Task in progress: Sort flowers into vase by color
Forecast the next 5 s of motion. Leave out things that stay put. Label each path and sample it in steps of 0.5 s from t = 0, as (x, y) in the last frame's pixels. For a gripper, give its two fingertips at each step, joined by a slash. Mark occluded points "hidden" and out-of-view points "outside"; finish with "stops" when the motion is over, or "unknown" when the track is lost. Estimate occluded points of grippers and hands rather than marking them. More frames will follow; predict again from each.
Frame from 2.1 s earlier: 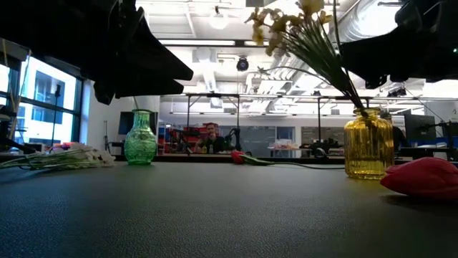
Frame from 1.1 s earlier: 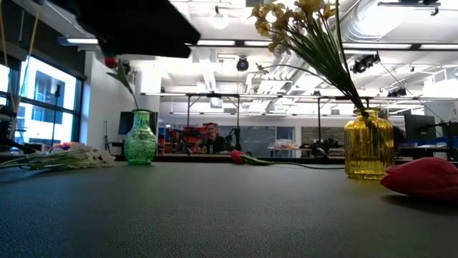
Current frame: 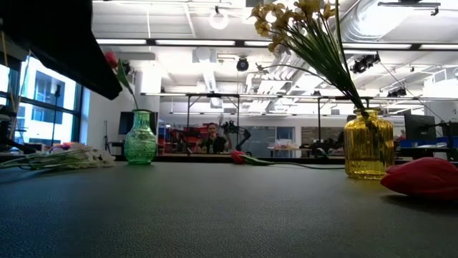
red tulip: (425, 178) (424, 178) (340, 53) (317, 45) (298, 44) (297, 63) (283, 58) (224, 53) (166, 48) (126, 43) (128, 44)
left gripper: (121, 90)/(114, 98) (114, 102)/(106, 109) (137, 95)/(134, 104) outside outside outside outside outside (150, 21)/(144, 24) (129, 17)/(123, 20) (134, 22)/(128, 25)

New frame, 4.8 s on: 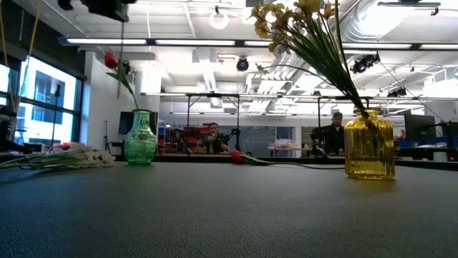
red tulip: (122, 43) (138, 47) (147, 49) (142, 59) (141, 73) (133, 72) (126, 70) stops
left gripper: (128, 19)/(122, 21) (142, 27)/(136, 29) (150, 32)/(145, 33) (146, 47)/(140, 49) (147, 57)/(141, 59) (151, 33)/(141, 36) (154, 10)/(142, 13) (139, 26)/(128, 30) (123, 41)/(114, 47) outside outside
right gripper: outside outside (308, 1)/(311, 9) (308, 1)/(311, 8) (309, 1)/(312, 8) (310, 1)/(312, 8) (310, 1)/(313, 9) (298, 13)/(305, 22) (287, 25)/(296, 35) (278, 32)/(290, 42) (269, 38)/(284, 48)

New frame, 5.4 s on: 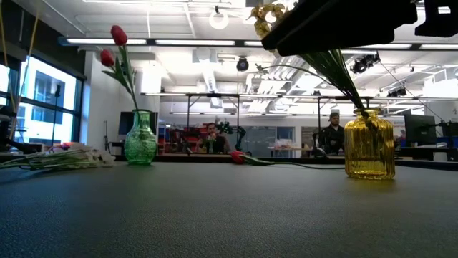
red tulip: hidden hidden (17, 132) (72, 39) (124, 35) (147, 41) (164, 42) (181, 38) (169, 40) (150, 53) (148, 65)
left gripper: outside outside (34, 63)/(29, 67) outside (140, 20)/(133, 23) (157, 18)/(150, 21) (178, 16)/(172, 19) (192, 10)/(186, 13) (175, 15)/(169, 18) (156, 31)/(149, 33) (153, 44)/(147, 47)
right gripper: (262, 43)/(279, 53) (263, 45)/(280, 54) (275, 31)/(291, 39) outside outside outside outside outside outside outside outside

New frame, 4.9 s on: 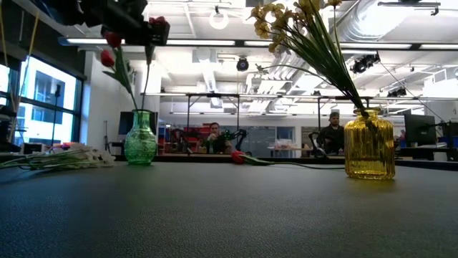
red tulip: (149, 63) (154, 72) (162, 80) stops
red tulip: (272, 161) (272, 161) (272, 161) (272, 161) (272, 161) (272, 161) (272, 161) (272, 161) (273, 135) (273, 95) hidden
left gripper: (154, 43)/(147, 45) outside outside outside (206, 35)/(203, 40) (204, 39)/(200, 46) (201, 40)/(198, 47) (210, 47)/(207, 54) (210, 49)/(207, 55) (217, 61)/(213, 65) (232, 72)/(226, 73)
right gripper: outside outside outside outside outside (313, 54)/(321, 56) (292, 131)/(300, 135) (281, 152)/(289, 155) (283, 138)/(290, 140) (311, 64)/(319, 67) (349, 13)/(356, 16)

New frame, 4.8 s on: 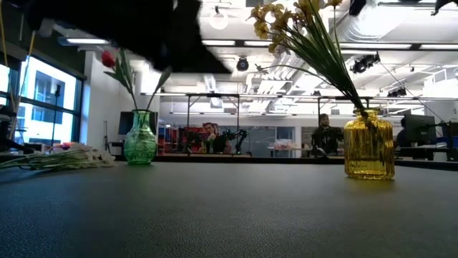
red tulip: hidden hidden hidden hidden hidden hidden (170, 25) (137, 39) (130, 52) (133, 55) (136, 58)
left gripper: (232, 72)/(226, 73) outside outside outside outside outside outside (139, 2)/(132, 3) (137, 43)/(129, 44) (140, 47)/(132, 48) (143, 51)/(135, 52)
right gripper: (349, 13)/(356, 16) outside outside outside outside outside outside (373, 14)/(378, 16) (370, 14)/(375, 16) (366, 16)/(371, 18) (362, 18)/(368, 19)

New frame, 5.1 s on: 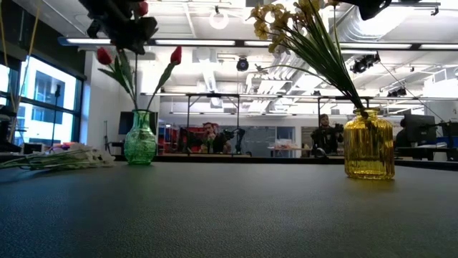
red tulip: (137, 59) (143, 46) (141, 52) (146, 61) (152, 70) stops
bunch of white flowers: (63, 158) (63, 158) (63, 158) (63, 158) (63, 158) (63, 158) (63, 158) (63, 158) (92, 129) (140, 79) (179, 39)
left gripper: (143, 52)/(136, 53) (148, 35)/(142, 37) (147, 41)/(140, 42) (148, 31)/(140, 33) (149, 21)/(140, 24) (130, 47)/(115, 49) (97, 97)/(73, 95) (63, 148)/(31, 142) (79, 137)/(52, 134) (128, 85)/(114, 89) (167, 43)/(163, 53)
right gripper: (361, 18)/(367, 19) (361, 18)/(367, 19) (361, 18)/(367, 19) (361, 18)/(367, 19) (361, 18)/(367, 19) (361, 19)/(367, 20) (361, 20)/(367, 21) (361, 21)/(368, 22) (369, 19)/(375, 20) (381, 14)/(387, 16) (391, 10)/(397, 12)

